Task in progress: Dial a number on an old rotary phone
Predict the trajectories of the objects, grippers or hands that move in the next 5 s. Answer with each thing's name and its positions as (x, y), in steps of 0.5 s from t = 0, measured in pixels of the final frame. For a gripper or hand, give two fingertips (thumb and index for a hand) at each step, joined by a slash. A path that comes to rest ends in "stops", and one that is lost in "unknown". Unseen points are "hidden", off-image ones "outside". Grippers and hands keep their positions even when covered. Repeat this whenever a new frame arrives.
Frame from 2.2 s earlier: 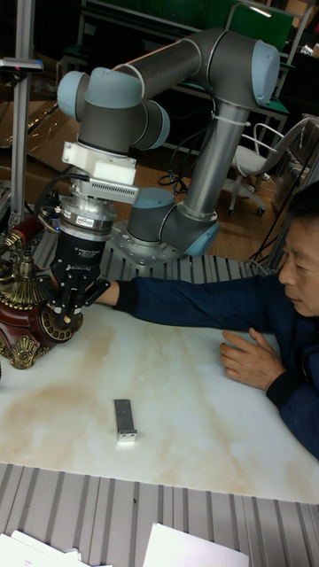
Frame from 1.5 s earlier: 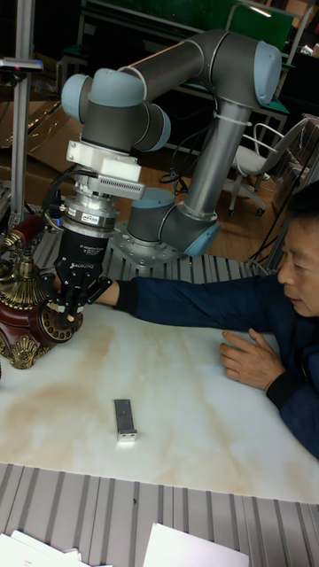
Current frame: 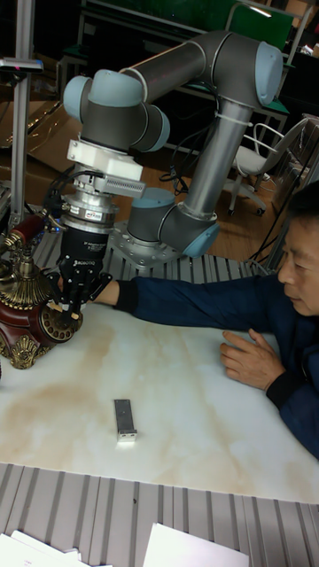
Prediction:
wooden stick: (63, 310) (65, 309) (67, 310) (69, 311) (71, 312) (79, 314) (84, 319) (87, 324) (88, 330) (88, 336) (81, 335)
antique red and brass rotary phone: (31, 296) (31, 296) (31, 296) (31, 296) (31, 296) (33, 295) (35, 294) (37, 293) stops
black two-finger gripper: (66, 319)/(74, 318) (68, 319)/(76, 319) (70, 321)/(78, 321) (72, 323)/(80, 324) (74, 326)/(82, 326) (81, 328)/(89, 328) (86, 332)/(94, 331) (89, 337)/(97, 336) (89, 343)/(97, 343) (89, 349)/(97, 349) (81, 348)/(89, 348)
hand (person's right) on the left: (55, 286)/(49, 275) (55, 286)/(48, 274) (50, 286)/(44, 271) (41, 285)/(37, 265) (32, 285)/(31, 259) (34, 285)/(34, 258) (37, 284)/(37, 257) (38, 283)/(39, 257) (38, 283)/(40, 256) (39, 283)/(41, 256) (47, 284)/(49, 260)

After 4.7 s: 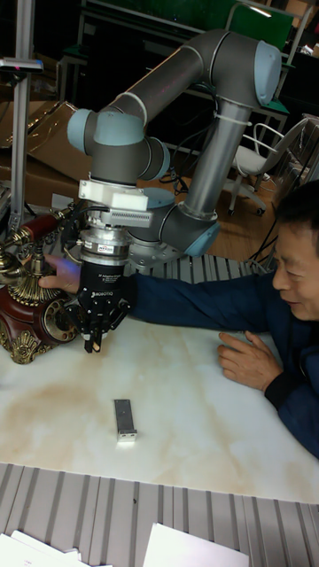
wooden stick: (89, 339) (75, 332) (62, 325) (49, 318) (53, 316) (57, 309) (59, 302) (71, 317) (83, 332) (92, 345) (93, 349)
black two-finger gripper: (89, 352)/(97, 351) (75, 346)/(84, 346) (62, 340)/(71, 341) (49, 334)/(58, 335) (48, 330)/(57, 331) (51, 323)/(61, 325) (53, 317)/(62, 319) (57, 320)/(73, 325) (60, 324)/(85, 331) (61, 326)/(89, 334) (52, 325)/(65, 329)
hand (person's right) on the left: (39, 282)/(41, 256) (53, 286)/(53, 263) (67, 289)/(66, 271) (81, 292)/(78, 278) (172, 327)/(168, 321) (223, 324)/(218, 327) (223, 323)/(218, 327) (219, 328)/(214, 333) (214, 334)/(210, 340) (211, 338)/(207, 345) (211, 339)/(207, 345)
hand (person's left) on the right: (245, 332)/(219, 335) (245, 332)/(219, 335) (245, 332)/(219, 335) (244, 332)/(219, 335) (244, 332)/(220, 335) (243, 334)/(222, 336) (243, 334)/(223, 335) (246, 335)/(227, 336) (249, 336)/(231, 338) (252, 337)/(235, 339) (252, 337)/(235, 339)

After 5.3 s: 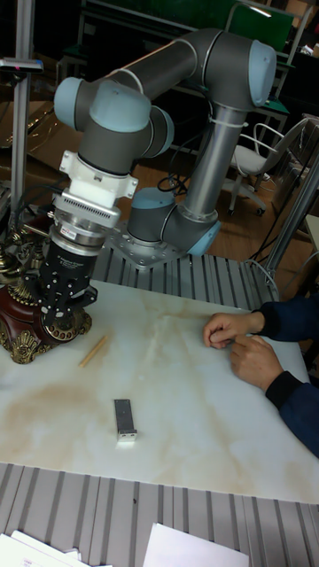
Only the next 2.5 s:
black two-finger gripper: (46, 325)/(51, 326) (57, 326)/(61, 327) (68, 327)/(72, 328) (78, 327)/(82, 328) (85, 325)/(89, 326) (93, 323)/(97, 324)

